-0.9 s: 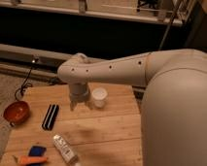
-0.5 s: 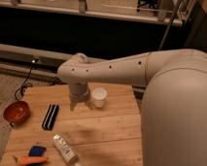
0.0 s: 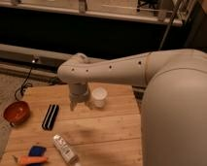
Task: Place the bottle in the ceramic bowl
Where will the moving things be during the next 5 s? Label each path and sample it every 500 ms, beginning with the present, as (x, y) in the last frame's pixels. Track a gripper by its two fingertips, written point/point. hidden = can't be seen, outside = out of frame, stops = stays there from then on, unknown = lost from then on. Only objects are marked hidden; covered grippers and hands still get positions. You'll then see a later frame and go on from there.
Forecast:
clear plastic bottle: (67, 150) (67, 150) (67, 150) (67, 150) (67, 150) (67, 150) (67, 150) (66, 150) (66, 150) (61, 132) (49, 111)
robot's right gripper: (73, 109)/(93, 107) (73, 109)/(93, 107) (73, 110)/(93, 107) (57, 118)/(77, 111) (50, 133)/(68, 119) (56, 140)/(71, 125) (50, 143)/(65, 127) (48, 147)/(63, 131) (54, 148)/(66, 136) (57, 126)/(59, 124) (47, 102)/(48, 101)

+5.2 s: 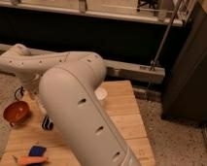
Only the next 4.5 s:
clear plastic bottle: (42, 104) (24, 94) (18, 91) (20, 91) (20, 92) (20, 94) (19, 95) (18, 96) (15, 98) (14, 99)
robot's right gripper: (40, 95)/(42, 95) (22, 87)/(24, 86) (19, 86)/(20, 85) (25, 84)/(26, 84) (25, 86)/(27, 86) (27, 87)/(28, 87) (27, 87)/(28, 87) (25, 88)/(26, 88) (19, 92)/(25, 92) (11, 93)/(31, 92)

